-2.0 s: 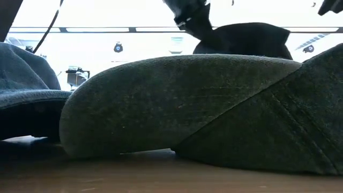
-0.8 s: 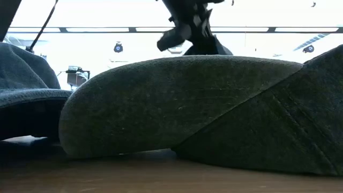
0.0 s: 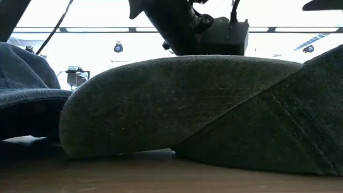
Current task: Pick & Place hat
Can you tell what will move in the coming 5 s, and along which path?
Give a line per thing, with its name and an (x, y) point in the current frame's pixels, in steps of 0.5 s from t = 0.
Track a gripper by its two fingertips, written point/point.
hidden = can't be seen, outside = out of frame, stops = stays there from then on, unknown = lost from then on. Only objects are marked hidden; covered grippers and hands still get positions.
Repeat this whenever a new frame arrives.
dark navy baseball cap: hidden hidden hidden (196, 48) (163, 72) (163, 72) (163, 72) (163, 72) (170, 72) (177, 72) (190, 63)
robot's left gripper: (218, 89)/(218, 89) (217, 70)/(217, 70) (216, 43)/(218, 51) (205, 23)/(211, 28) (126, 42)/(126, 44) (95, 12)/(112, 6) (123, 38)/(135, 24) (128, 55)/(137, 43) (144, 66)/(153, 55) (159, 64)/(165, 55) (171, 55)/(172, 53)
robot's right gripper: outside/(294, 17) outside/(315, 14) (311, 29)/(321, 51) (319, 38)/(328, 60) (293, 36)/(301, 57) (291, 40)/(299, 61) (291, 40)/(298, 61) (289, 43)/(297, 64) (289, 48)/(298, 68) (294, 42)/(301, 62) (300, 33)/(303, 53)

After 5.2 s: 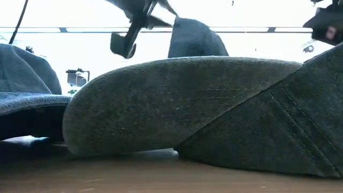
dark navy baseball cap: (197, 56) (183, 27) (196, 31) (209, 35) (185, 39) (181, 40) (179, 41) (179, 42) (184, 44) (180, 45) (161, 58)
robot's left gripper: (188, 26)/(189, 25) outside outside outside (180, 3)/(180, 2) (176, 9)/(176, 8) (172, 10)/(172, 9) (178, 8)/(178, 7) (164, 14)/(164, 12) (144, 10)/(146, 8) (126, 3)/outside
robot's right gripper: (310, 11)/(304, 34) outside outside outside (189, 2)/(187, 11) (178, 9)/(177, 18) (173, 16)/(172, 25) (175, 26)/(174, 33) (181, 26)/(181, 27) (176, 25)/(176, 25) (158, 35)/(158, 35)

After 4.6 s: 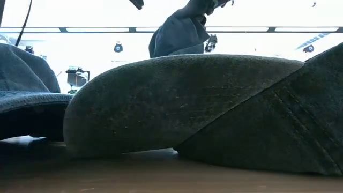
dark navy baseball cap: (178, 46) (156, 62) hidden hidden hidden hidden hidden hidden hidden hidden hidden
robot's left gripper: (139, 8)/(141, 5) (122, 6)/outside (114, 19)/(116, 14) (124, 18)/(127, 13) (126, 28)/(129, 25) (131, 64)/(134, 64) (136, 88)/(138, 88) (138, 82)/(141, 81) (132, 79)/(135, 78) (123, 56)/(125, 54) (102, 51)/(102, 43)
robot's right gripper: (176, 21)/(176, 21) (154, 42)/(154, 42) (156, 74)/(156, 74) (155, 77)/(154, 78) (158, 75)/(157, 78) (181, 71)/(183, 73) (180, 97)/(182, 98) (167, 104)/(169, 104) (159, 108)/(161, 108) (166, 97)/(167, 97) (177, 83)/(177, 87)

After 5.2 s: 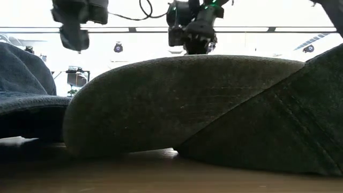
faded blue baseball cap: (21, 92) (21, 92) (21, 92) (23, 91) (56, 71) (155, 26) (175, 56) (174, 56) (183, 48) (191, 39) (214, 20)
olive green baseball cap: (227, 110) (227, 110) (227, 110) (231, 111) (252, 117) (271, 118) (271, 116) (271, 110) stops
robot's left gripper: (79, 50)/(78, 40) outside outside outside (13, 14)/(13, 13) outside (143, 47)/(143, 47) (126, 27)/(125, 26) (131, 29)/(130, 28) (137, 17)/(135, 15) outside
robot's right gripper: (185, 81)/(185, 85) (216, 57)/(217, 70) (269, 45)/(266, 65) (268, 41)/(264, 61) (262, 39)/(259, 58) (264, 14)/(266, 28) (282, 37)/(284, 48) (263, 69)/(266, 77) (266, 87)/(254, 86) (245, 99)/(244, 98) (251, 55)/(251, 55)

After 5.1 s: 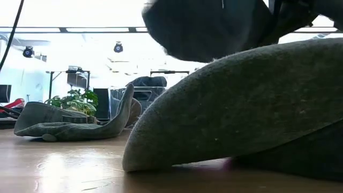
faded blue baseball cap: (217, 19) (215, 10) (214, 8) (217, 5) (222, 6) (225, 15) (231, 20) (238, 25) (244, 29) (233, 24) (238, 29)
robot's left gripper: outside outside outside outside outside outside outside (221, 15)/(221, 15) outside (231, 1)/outside (210, 32)/(210, 32)
robot's right gripper: (254, 52)/(254, 52) (251, 29)/(251, 28) (257, 13)/(257, 13) (258, 10)/(258, 10) (268, 5)/(267, 5) (274, 17)/(274, 17) (269, 15)/(269, 15) (283, 12)/(282, 12) (292, 32)/(292, 32) (271, 30)/(270, 29) (274, 23)/(274, 22)

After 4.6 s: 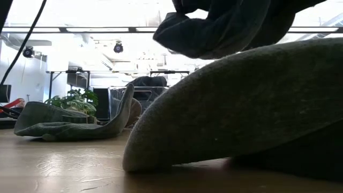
faded blue baseball cap: (230, 23) (240, 31) (271, 54) hidden hidden hidden hidden hidden hidden hidden hidden
olive green baseball cap: (271, 107) (271, 107) (270, 105) (239, 96) (204, 87) (230, 91) (245, 94) (243, 94) (240, 93) (238, 92) (242, 89)
robot's left gripper: (227, 9)/(228, 8) (209, 26)/(210, 26) outside (225, 51)/(225, 51) (215, 91)/(214, 91) (187, 100)/(187, 100) (201, 29)/(201, 29) (204, 41)/(204, 41) (217, 117)/(217, 117) (196, 131)/(196, 131) (171, 116)/(171, 116)
robot's right gripper: (267, 29)/(267, 29) (280, 27)/(279, 27) (303, 78)/(303, 77) (327, 102)/(326, 102) (304, 87)/(303, 86) (300, 83)/(299, 83) (288, 89)/(287, 89) (280, 102)/(279, 102) (269, 89)/(268, 89) (297, 115)/(296, 115) (314, 114)/(303, 108)

